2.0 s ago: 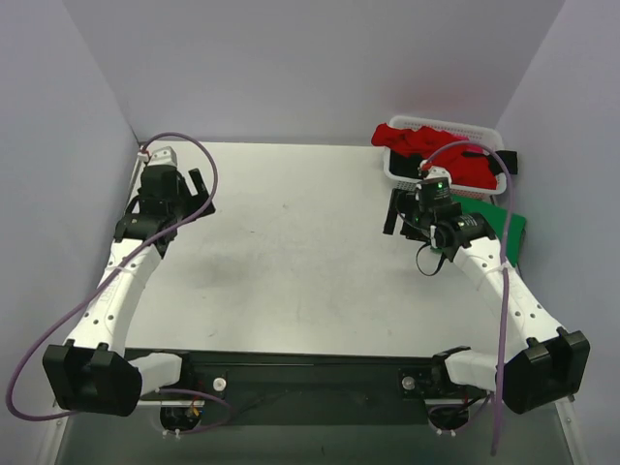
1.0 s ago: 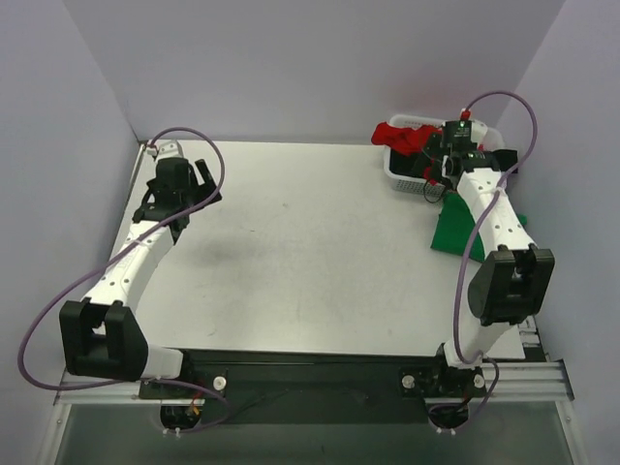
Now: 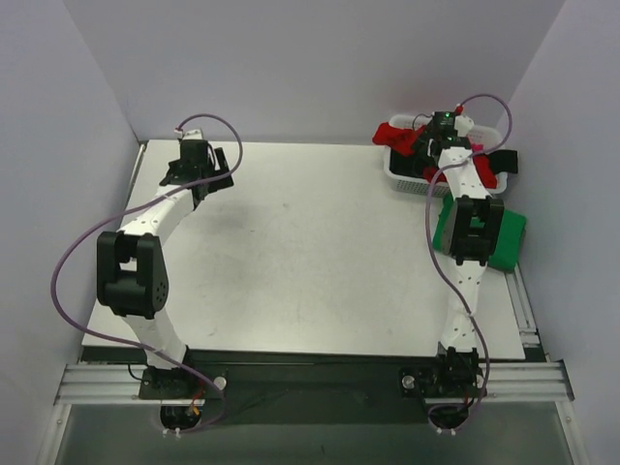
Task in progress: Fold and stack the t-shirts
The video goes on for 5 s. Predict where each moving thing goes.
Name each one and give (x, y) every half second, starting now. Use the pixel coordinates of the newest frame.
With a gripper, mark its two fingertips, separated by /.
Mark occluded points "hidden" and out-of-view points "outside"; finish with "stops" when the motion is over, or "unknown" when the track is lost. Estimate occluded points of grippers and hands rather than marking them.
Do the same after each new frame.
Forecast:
red t-shirt: (438, 155) (439, 154) (438, 128) (393, 117) (316, 161) (304, 197) (312, 231) (316, 248) stops
robot's left gripper: (195, 188)/(225, 179) (196, 188)/(226, 179) (197, 186)/(226, 176) (195, 182)/(225, 172) (181, 188)/(212, 176) (186, 218)/(219, 209) (235, 260)/(261, 258) (247, 303)/(267, 302) (255, 310)/(274, 308) (268, 305)/(268, 305) (254, 289)/(254, 289)
robot's right gripper: (419, 151)/(436, 164) (436, 142)/(436, 143) (435, 87)/(436, 88) (386, 66)/(388, 66) (337, 91)/(338, 92) (368, 222)/(397, 229) (348, 243)/(373, 247) (358, 247)/(383, 252) (359, 249)/(383, 254) (358, 249)/(383, 255) (340, 223)/(359, 226)

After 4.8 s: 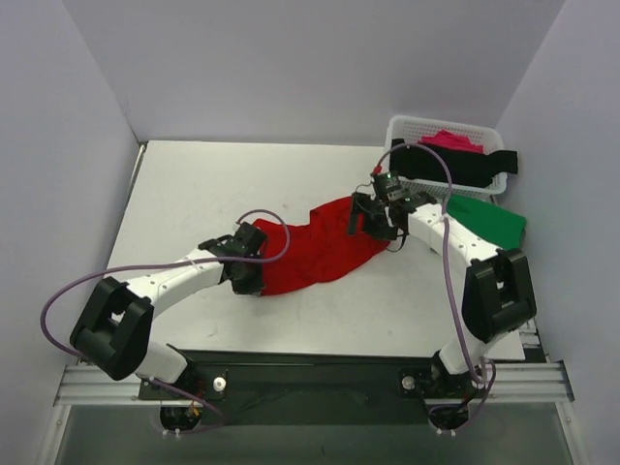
red t-shirt: (318, 247) (315, 248) (313, 244) (314, 238) (304, 251) (300, 256) stops
robot's left gripper: (258, 293)/(258, 293) (250, 289)/(250, 289) (241, 284)/(241, 284) (184, 246)/(184, 246) (185, 266)/(185, 266) (190, 272)/(190, 272) (192, 272)/(192, 272) (191, 270)/(191, 270) (194, 266)/(194, 266) stops
robot's right gripper: (349, 233)/(371, 237) (322, 229)/(337, 231) (329, 238)/(330, 238) (393, 201)/(394, 201) (379, 240)/(391, 243) (379, 292)/(390, 294) (371, 292)/(378, 294) (366, 275)/(366, 275) (386, 268)/(395, 274) (385, 304)/(394, 307) (385, 302)/(393, 304)

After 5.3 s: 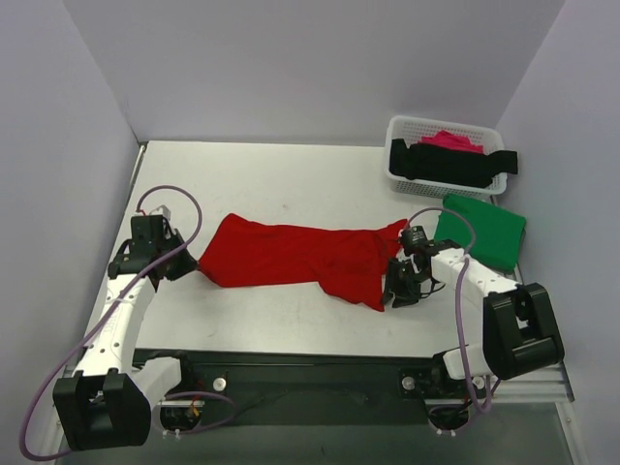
red t-shirt: (304, 257) (304, 257) (304, 257) (304, 257) (301, 255) (314, 249) (352, 240) (345, 260) stops
robot's left gripper: (197, 265)/(197, 265) (197, 265)/(197, 265) (198, 265)/(198, 265) (199, 266)/(199, 266) (199, 266)/(199, 266) (174, 212)/(174, 212) (107, 188)/(107, 188) (252, 268)/(252, 268) (289, 283)/(301, 282) (292, 294)/(308, 293) (290, 298)/(304, 299)
robot's right gripper: (384, 303)/(392, 305) (385, 304)/(393, 306) (381, 311)/(390, 313) (378, 310)/(382, 311) (380, 307)/(380, 307) (386, 231)/(386, 231) (443, 177)/(443, 177) (407, 236)/(407, 236) (406, 250)/(406, 250) (408, 257)/(408, 257) (407, 257)/(407, 257)

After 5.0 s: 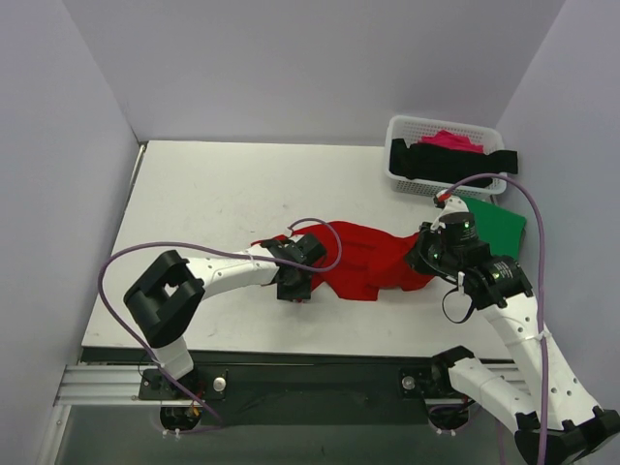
red t-shirt: (345, 260) (345, 260) (345, 257) (318, 236) (279, 212) (268, 207) (269, 206) (274, 196) (277, 210) (299, 257) (289, 275)
robot's left gripper: (290, 298)/(304, 299) (292, 297)/(303, 297) (283, 286)/(283, 286) (216, 203)/(216, 203) (84, 180)/(84, 180) (99, 176)/(99, 176) (141, 157)/(141, 157) (58, 163)/(58, 163) (29, 163)/(29, 163) (143, 208)/(163, 196) (178, 215)/(200, 200)
robot's right gripper: (407, 257)/(407, 257) (406, 257)/(406, 257) (406, 256)/(406, 256) (411, 191)/(411, 191) (450, 137)/(450, 137) (427, 98)/(427, 98) (382, 113)/(382, 113) (436, 65)/(436, 65) (452, 32)/(452, 32) (331, 138)/(356, 140) (343, 172)/(371, 175)

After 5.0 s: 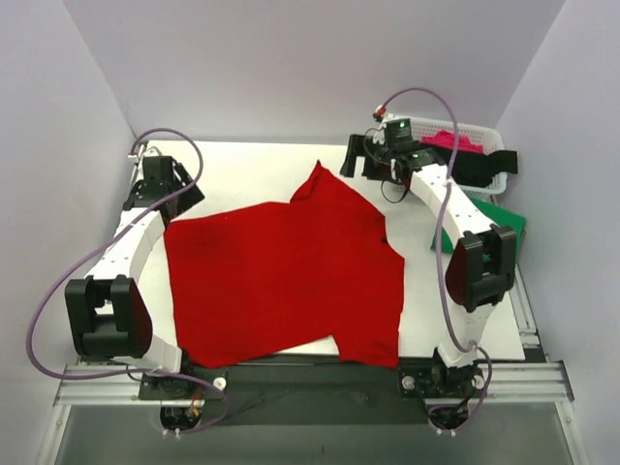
red t-shirt: (289, 275) (289, 271) (289, 265) (287, 254) (284, 238) stops
robot's left gripper: (175, 210)/(198, 196) (200, 255)/(221, 238) (204, 250)/(225, 235) (206, 217)/(226, 204) (210, 199)/(230, 187) (202, 189)/(224, 178) (183, 240)/(208, 228) (151, 285)/(173, 265) (153, 299)/(171, 282) (150, 300)/(162, 286) (151, 295)/(158, 286)
robot's right gripper: (342, 172)/(370, 175) (345, 219)/(372, 226) (342, 238)/(368, 246) (339, 217)/(364, 226) (339, 199)/(362, 210) (332, 205)/(358, 212) (322, 232)/(349, 234) (323, 253)/(351, 255) (331, 251)/(359, 252) (337, 254)/(366, 256) (344, 255)/(372, 257)

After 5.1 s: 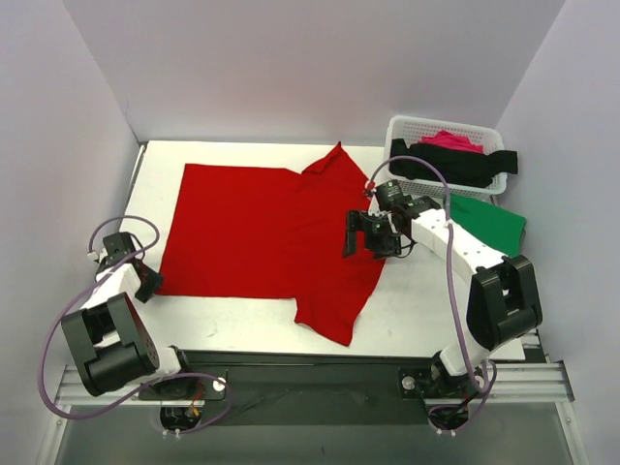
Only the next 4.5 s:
robot's left gripper: (151, 296)/(158, 287) (150, 294)/(156, 286) (151, 290)/(156, 284) (153, 290)/(158, 284) (163, 288)/(163, 287) stops
robot's right gripper: (345, 255)/(373, 257) (351, 253)/(378, 255) (351, 254)/(378, 256) (352, 253)/(379, 256) (353, 252)/(380, 255) (353, 280)/(379, 280) (358, 320)/(376, 316) (347, 334)/(360, 331) (342, 342)/(351, 340) (346, 344)/(347, 344)

